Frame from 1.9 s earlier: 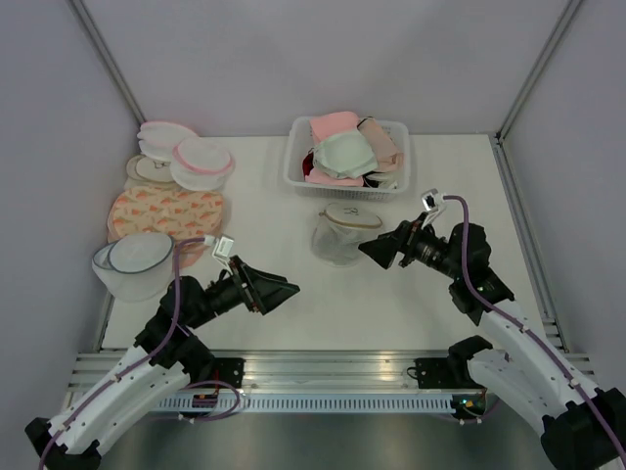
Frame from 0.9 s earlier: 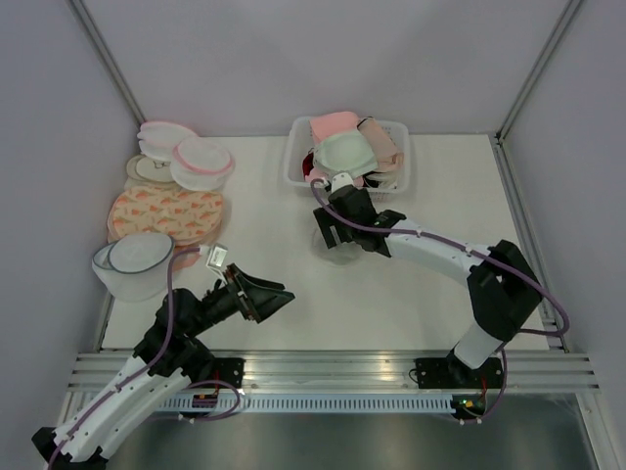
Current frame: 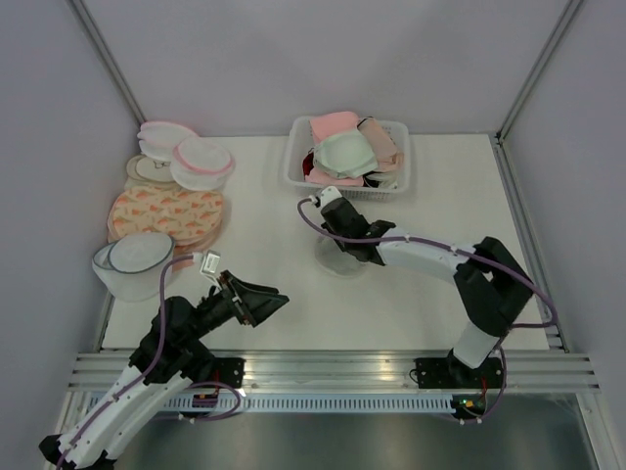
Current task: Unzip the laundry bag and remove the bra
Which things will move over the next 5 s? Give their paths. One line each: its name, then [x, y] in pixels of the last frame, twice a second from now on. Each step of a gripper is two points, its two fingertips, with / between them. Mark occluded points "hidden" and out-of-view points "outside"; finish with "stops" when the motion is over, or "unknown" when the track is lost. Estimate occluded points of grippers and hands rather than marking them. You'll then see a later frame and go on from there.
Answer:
white mesh laundry bag with beige trim: [344, 246] [341, 274] [344, 300] [345, 304] [344, 306] [343, 307] [336, 299] [324, 291] [306, 282] stops
robot's left gripper: [278, 289]/[287, 295] [287, 284]/[299, 279] [311, 260]/[316, 245] [313, 276]/[316, 255] [321, 287]/[328, 264] [328, 280]/[330, 273] [329, 276]/[329, 276] [308, 273]/[308, 273] [284, 267]/[284, 267] stops
robot's right gripper: [345, 232]/[347, 231] [353, 249]/[353, 249] [349, 281]/[349, 281] [350, 293]/[350, 293] [347, 301]/[347, 301] [343, 312]/[343, 312] [346, 309]/[346, 308] [337, 313]/[370, 287] [338, 310]/[370, 293] [305, 298]/[315, 293] [295, 315]/[307, 307]

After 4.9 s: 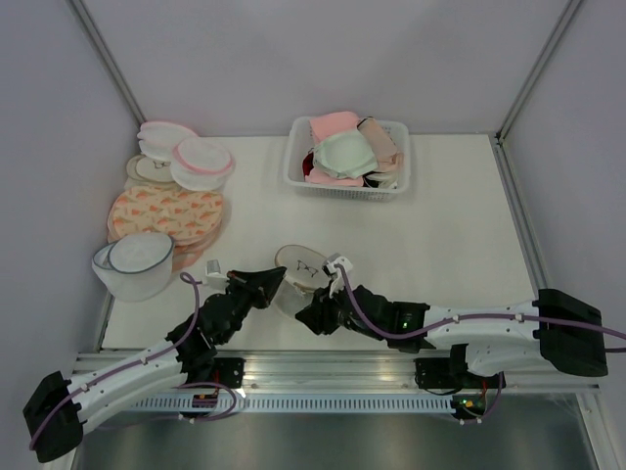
white mesh laundry bag with beige trim: [302, 283] [304, 283] [306, 283] [304, 284] [320, 282] [336, 269] [339, 268] [334, 271] [329, 271] [336, 263] [346, 257]
robot's left gripper: [284, 268]/[284, 268] [286, 269]/[286, 269] [288, 270]/[288, 270] [285, 273]/[285, 273] [301, 282]/[301, 282] [320, 248]/[325, 245] [302, 264]/[315, 252] [321, 280]/[322, 279] [316, 277]/[316, 277] [328, 253]/[328, 253] [312, 252]/[327, 242]
robot's right gripper: [296, 314]/[304, 309] [299, 309]/[314, 299] [306, 290]/[306, 290] [335, 296]/[335, 296] [360, 287]/[360, 287] [365, 288]/[365, 288] [336, 298]/[336, 298] [321, 300]/[321, 300] [350, 300]/[350, 300] [368, 282]/[368, 282] [346, 291]/[346, 291]

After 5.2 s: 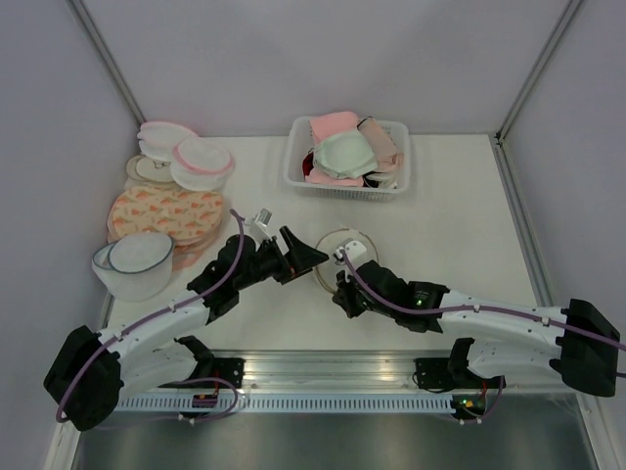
robot's left gripper: [312, 266]/[327, 256] [331, 280]/[332, 280] [326, 273]/[326, 273] [330, 247]/[331, 246] [304, 260]/[321, 250] [323, 277]/[328, 272] [325, 274]/[325, 274] [326, 273]/[331, 270] [305, 270]/[322, 260] [303, 271]/[320, 261] [327, 252]/[330, 251]
robot's right gripper: [334, 297]/[334, 297] [324, 296]/[324, 296] [351, 294]/[351, 294] [377, 269]/[377, 269] [354, 285]/[354, 285] [326, 300]/[326, 300] [348, 298]/[348, 298] [376, 269]/[376, 269] [381, 271]/[415, 270] [362, 263]/[395, 259] [333, 240]/[365, 233]

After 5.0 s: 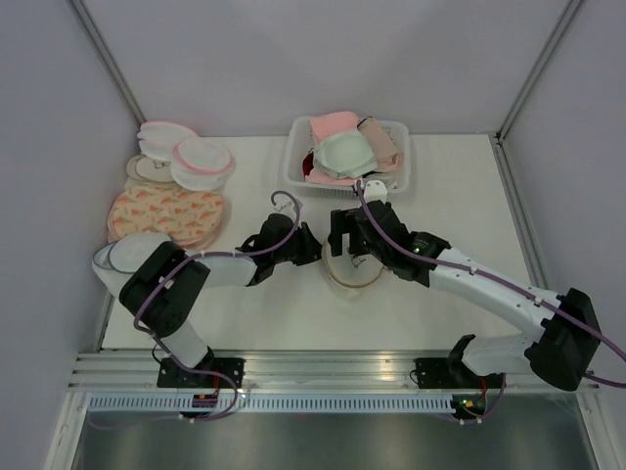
white mesh laundry bag with beige trim: [352, 262] [355, 264] [358, 267] [362, 267] [365, 266] [368, 265] [367, 266] [365, 269] [363, 283] [364, 291] [356, 271]
black bra: hidden hidden [352, 267] [349, 268] [344, 270] [343, 270] [344, 271] [343, 271] [343, 274] [340, 268] [337, 216]
robot's left gripper: [328, 253]/[329, 252] [330, 258]/[330, 258] [329, 258]/[329, 258] [321, 267]/[321, 267] [318, 267]/[318, 267] [319, 268]/[319, 268] stops
robot's right gripper: [331, 238]/[364, 232] [328, 246]/[361, 240] [341, 246]/[375, 242] [410, 240]/[446, 246] [394, 249]/[431, 251] [339, 271]/[366, 262] [328, 273]/[343, 267] [347, 264]/[347, 264] [348, 282]/[348, 282] [333, 252]/[333, 252] [334, 192]/[334, 192]

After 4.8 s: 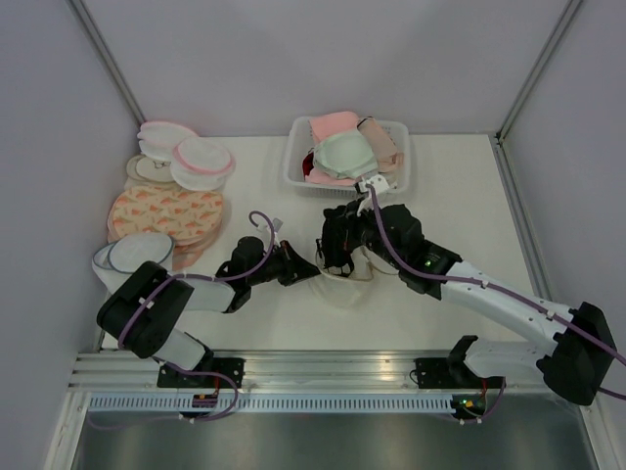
black bra: [338, 239] [335, 163] [341, 90] [348, 74] [353, 128] [353, 126] stops
robot's left gripper: [321, 270]/[321, 270] [321, 276]/[321, 276] [318, 285]/[318, 285] [317, 288]/[317, 288] [317, 289]/[317, 289] [317, 289]/[317, 289] [318, 288]/[318, 288] [321, 280]/[321, 280] [321, 279]/[321, 279] [322, 275]/[322, 275] [335, 251]/[335, 251]
robot's right gripper: [331, 219]/[331, 219] [328, 145]/[328, 145] [327, 68]/[327, 68] [346, 37]/[346, 37] [355, 124]/[355, 124] [357, 118]/[390, 120] [398, 196]/[432, 207] [401, 259]/[432, 269] [405, 260]/[411, 262] [412, 251]/[412, 251] [388, 257]/[388, 257]

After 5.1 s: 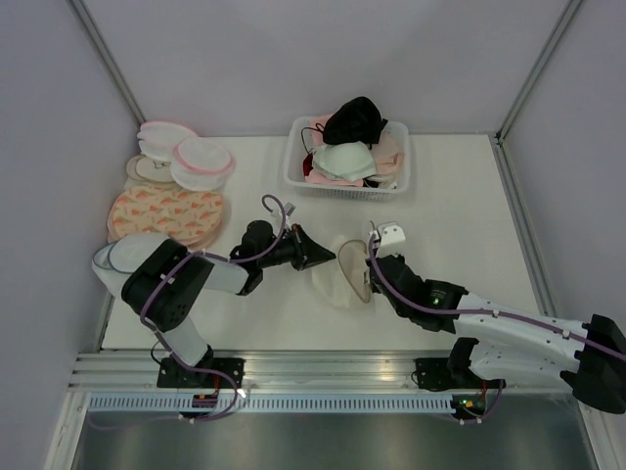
white mesh laundry bag with beige trim: [347, 269] [343, 271] [336, 275] [328, 280] [327, 280] [330, 280] [324, 272] [264, 208] [179, 184] [159, 217] [159, 217]
robot's left gripper: [335, 255]/[335, 255] [323, 252]/[325, 249] [297, 255]/[309, 242] [286, 264]/[301, 251] [287, 270]/[304, 255] [309, 268]/[330, 254] [317, 266]/[317, 266] [261, 196]/[261, 196] [146, 161]/[146, 161] [138, 224]/[143, 195] [202, 193]/[214, 173]
robot's right gripper: [373, 263]/[373, 263] [342, 268]/[342, 268] [326, 287]/[326, 287] [314, 310]/[335, 279] [330, 291]/[361, 267] [337, 291]/[369, 270] [347, 287]/[380, 269] [350, 286]/[383, 268] [339, 289]/[371, 268] [335, 293]/[366, 271] [344, 277]/[379, 263]

